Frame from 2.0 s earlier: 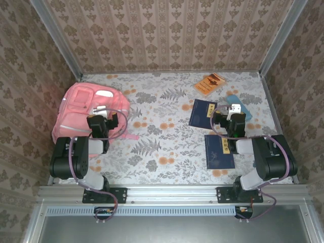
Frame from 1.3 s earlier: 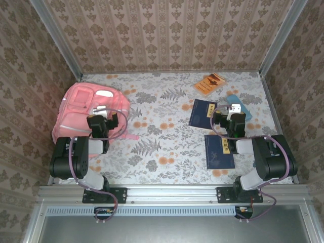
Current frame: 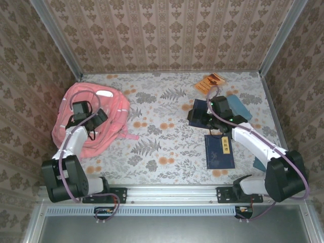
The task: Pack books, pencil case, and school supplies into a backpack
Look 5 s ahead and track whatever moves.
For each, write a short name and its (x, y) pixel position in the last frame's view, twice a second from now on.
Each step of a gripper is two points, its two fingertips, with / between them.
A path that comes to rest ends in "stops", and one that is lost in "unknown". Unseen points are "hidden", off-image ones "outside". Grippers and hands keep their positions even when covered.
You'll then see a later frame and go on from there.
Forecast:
pink backpack: (91, 118) (96, 118) (133, 125) (138, 126) (141, 124) (150, 120) (151, 120) (151, 120) (150, 120) (148, 116) (147, 115)
robot's left gripper: (87, 125)/(101, 115) (107, 124)/(120, 116) (153, 123)/(167, 120) (128, 120)/(138, 116) (133, 128)/(140, 126) (139, 118)/(151, 117) (161, 121)/(171, 125) (165, 130)/(171, 134) (166, 132)/(168, 133) (157, 116)/(157, 116) (150, 111)/(151, 111)
robot's right gripper: (190, 116)/(206, 119) (176, 124)/(191, 127) (182, 121)/(199, 125) (170, 114)/(183, 116) (169, 116)/(179, 118) (179, 123)/(190, 125) (198, 117)/(211, 123) (201, 118)/(213, 124) (202, 118)/(213, 124) (188, 120)/(198, 120) (177, 121)/(183, 120)

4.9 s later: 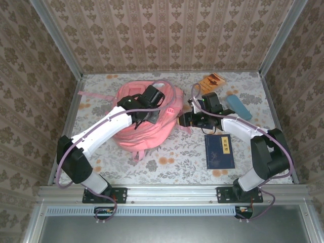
pink backpack: (147, 115) (146, 115) (146, 115) (145, 116) (145, 116) (146, 114) (145, 114) (145, 115) (142, 115) (137, 112) (134, 110)
robot's left gripper: (151, 111)/(151, 111) (149, 111)/(150, 111) (149, 110)/(150, 111) (149, 109)/(149, 109) (149, 109)/(150, 109) (153, 107)/(153, 107) (152, 109)/(153, 109) (153, 109)/(153, 109) (141, 106)/(152, 106) (146, 129)/(153, 129) (142, 134)/(149, 131)
robot's right gripper: (178, 121)/(184, 120) (176, 121)/(181, 120) (173, 122)/(177, 121) (174, 123)/(175, 122) (172, 131)/(172, 131) (167, 137)/(171, 135) (174, 119)/(180, 122) (166, 120)/(171, 124) (159, 122)/(161, 124) (152, 119)/(153, 120) (151, 118)/(152, 119)

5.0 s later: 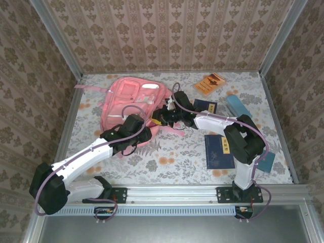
pink backpack: (134, 110) (133, 109) (130, 109) stops
robot's left gripper: (142, 134)/(149, 131) (142, 128)/(147, 125) (139, 127)/(143, 124) (138, 131)/(141, 128) (138, 134)/(142, 130) (138, 136)/(142, 132) (138, 137)/(143, 133) (135, 133)/(141, 128) (134, 125)/(138, 122) (137, 124)/(139, 123) (137, 126)/(137, 126)
robot's right gripper: (151, 118)/(152, 119) (149, 117)/(151, 118) (144, 122)/(145, 122) (146, 123)/(148, 125) (148, 120)/(153, 125) (150, 123)/(155, 128) (151, 125)/(151, 126) (146, 116)/(146, 116) stops

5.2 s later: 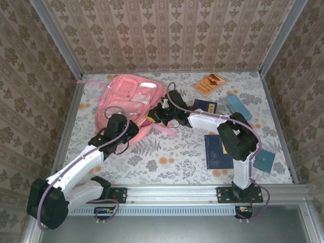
pink backpack: (129, 108) (135, 106) (144, 106) (148, 108) (150, 109) (150, 108) (150, 108) (151, 108) (153, 108) (157, 110) (159, 110)
robot's left gripper: (137, 126)/(137, 126) (135, 127)/(135, 127) (131, 130)/(131, 130) (146, 128)/(146, 128) (153, 130)/(153, 130) (151, 130)/(151, 130) (138, 134)/(138, 134) (126, 129)/(126, 129) (120, 120)/(120, 120) (131, 119)/(131, 119) (143, 127)/(143, 127)
robot's right gripper: (147, 115)/(148, 115) (156, 110)/(156, 110) (169, 108)/(173, 112) (163, 122)/(170, 128) (164, 120)/(170, 124) (161, 119)/(165, 122) (168, 111)/(168, 111) (171, 109)/(172, 109) (172, 108)/(172, 108) (171, 104)/(181, 109) (161, 129)/(170, 135)

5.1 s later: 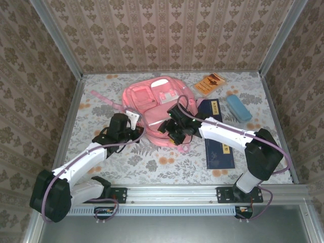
pink backpack: (160, 110) (160, 110) (157, 110) (151, 111) stops
dark blue book with yellow label: (220, 152) (220, 152) (220, 152) (220, 152) (220, 152) (212, 151) (194, 148) stops
robot's left gripper: (143, 127)/(143, 127) (142, 127)/(142, 127) (131, 126)/(131, 126) (115, 122)/(119, 122) (108, 120)/(126, 116) (119, 119)/(137, 117) (140, 124)/(155, 121) (171, 136)/(182, 135) (177, 147)/(187, 145) (180, 149)/(189, 147) (184, 147)/(191, 145)
robot's right gripper: (161, 132)/(170, 139) (168, 138)/(172, 143) (168, 137)/(170, 139) (161, 132)/(167, 137) (186, 119)/(200, 123) (203, 140)/(217, 144) (181, 135)/(192, 141) (201, 135)/(213, 139) (203, 147)/(210, 148) (201, 149)/(206, 150) (203, 150)/(207, 151)

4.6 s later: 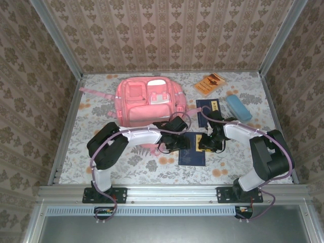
dark blue book with yellow label: (192, 149) (195, 147) (196, 145) (183, 123) (173, 102) (168, 96) (171, 102) (184, 109) (193, 115) (194, 118) (193, 118)
robot's left gripper: (181, 149)/(189, 147) (187, 145)/(194, 144) (191, 144)/(194, 143) (180, 124)/(181, 124) (168, 99)/(168, 98) (163, 98)/(163, 97) (160, 103)/(163, 97) (142, 111)/(157, 103) (147, 114)/(161, 121) (152, 121)/(159, 130) (152, 122)/(157, 129)
robot's right gripper: (201, 149)/(205, 150) (203, 150)/(207, 151) (202, 149)/(207, 151) (194, 128)/(205, 134) (183, 107)/(185, 121) (182, 97)/(180, 108) (180, 104)/(180, 105) (194, 112)/(194, 112) (203, 119)/(204, 119) (203, 120)/(204, 120) (201, 119)/(201, 119)

